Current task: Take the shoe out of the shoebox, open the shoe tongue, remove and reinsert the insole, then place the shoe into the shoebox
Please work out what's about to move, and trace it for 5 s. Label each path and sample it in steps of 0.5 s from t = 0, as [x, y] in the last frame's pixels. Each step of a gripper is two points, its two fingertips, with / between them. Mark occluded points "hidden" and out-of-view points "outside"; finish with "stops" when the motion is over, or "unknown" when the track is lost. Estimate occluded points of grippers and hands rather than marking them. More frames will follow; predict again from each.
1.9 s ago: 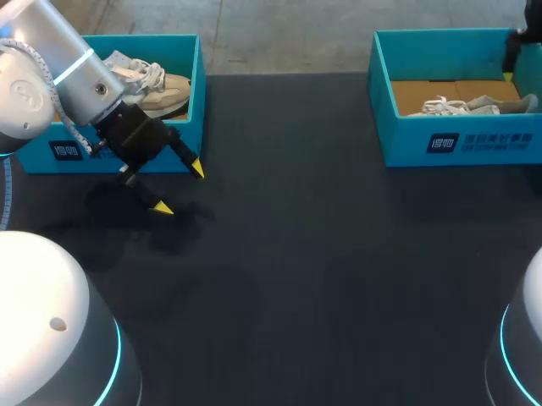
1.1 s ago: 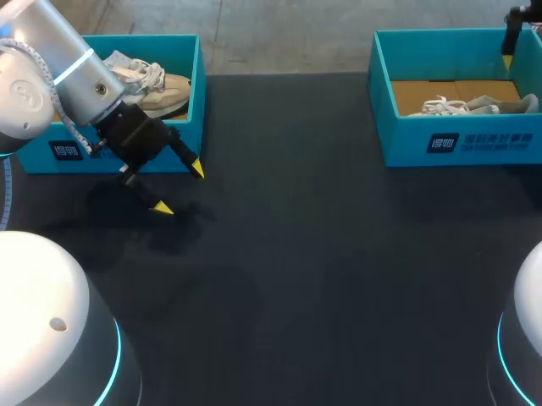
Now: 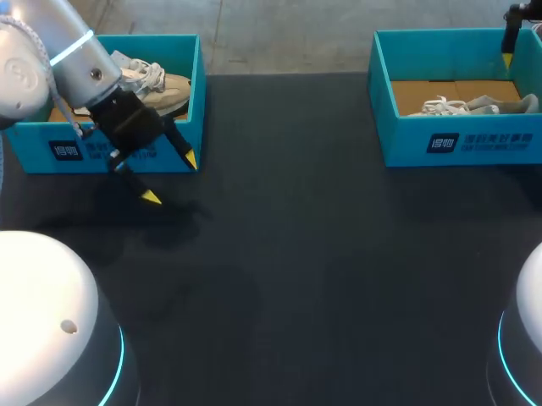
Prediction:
robot's left gripper: [191, 171]/[160, 201] [168, 140]/[132, 167] [141, 103]/[101, 125] [121, 80]/[79, 95] [121, 73]/[79, 86] [110, 65]/[69, 77] [90, 59]/[50, 64] [89, 57]/[51, 58] [88, 62]/[51, 60] [89, 69]/[52, 67] [91, 71]/[53, 68]

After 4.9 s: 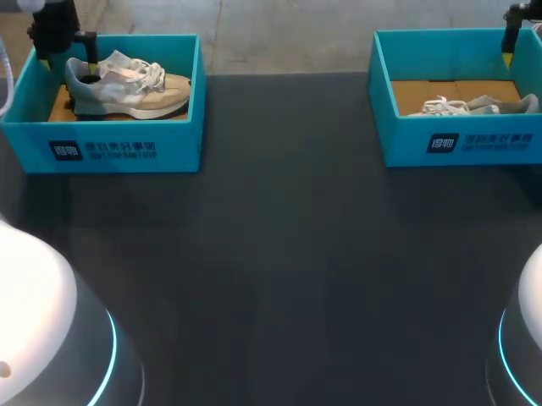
beige and white sneaker: [126, 88] [126, 88] [126, 88] [126, 88] [126, 88] [126, 88] [127, 88] [128, 86] [128, 86] [127, 83] [124, 72]
robot's left gripper: [90, 70]/[53, 67] [93, 74]/[56, 72] [96, 79]/[59, 77] [93, 82]/[56, 81] [92, 86]/[56, 84] [93, 89]/[57, 87] [82, 90]/[67, 90] [77, 90]/[70, 90] [76, 91]/[69, 90] [76, 91]/[69, 91] [68, 77]/[61, 77]

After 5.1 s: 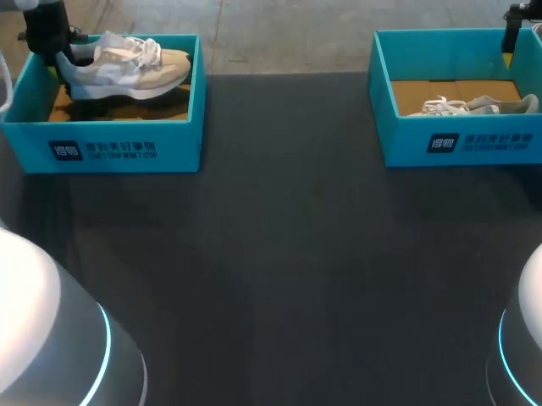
beige and white sneaker: [123, 69] [117, 52] [96, 45] [87, 45] [79, 44] [73, 52] [96, 102] [115, 140] [123, 152] [161, 192] [202, 226]
robot's left gripper: [66, 73]/[59, 73] [54, 57]/[47, 57] [27, 47]/[19, 47] [8, 41]/outside outside outside [8, 111]/outside [27, 143]/[16, 142] [27, 146]/[16, 146] [69, 183]/[59, 182] [113, 215]/[103, 214]

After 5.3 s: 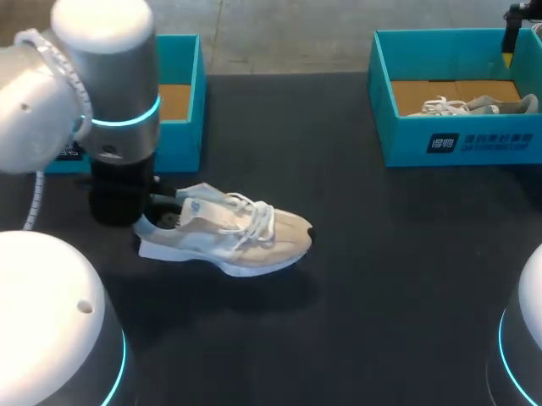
beige and white sneaker: [222, 233] [254, 242] [276, 249] [284, 259] stops
robot's left gripper: [136, 222]/[126, 221] [171, 227]/[162, 226] [196, 239]/[188, 238] [205, 248]/[197, 247] [211, 253]/[202, 252] [216, 254]/[197, 251] [224, 242]/[178, 239] [210, 222]/[161, 230] [197, 213]/[147, 233] [185, 209]/[138, 235] [186, 206]/[140, 233]

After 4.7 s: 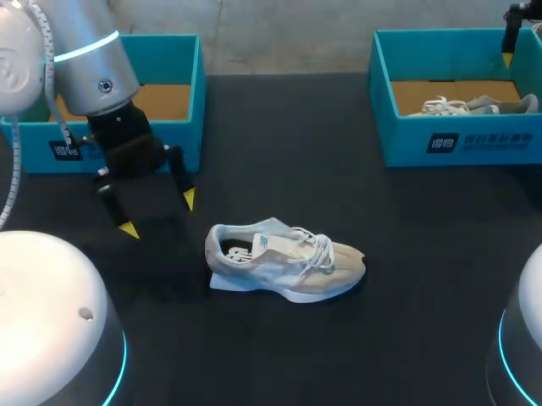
robot's left gripper: [185, 209]/[139, 235] [175, 191]/[135, 222] [159, 182]/[134, 217] [165, 205]/[152, 238] [163, 212]/[149, 246] [146, 219]/[127, 253] [145, 221]/[123, 255] [150, 229]/[134, 263] [152, 235]/[141, 269] stops

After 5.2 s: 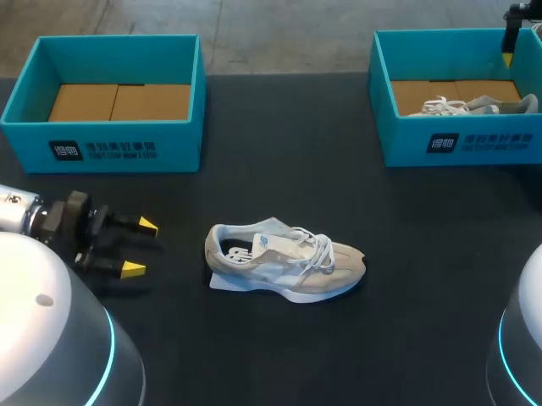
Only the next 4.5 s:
robot's left gripper: [156, 234]/[145, 267] [168, 232]/[158, 266] [185, 234]/[178, 268] [199, 233]/[192, 267] [210, 235]/[203, 269] [217, 239]/[210, 273] [224, 243]/[216, 277] [231, 244]/[224, 279] [237, 243]/[230, 278] [244, 243]/[237, 276]

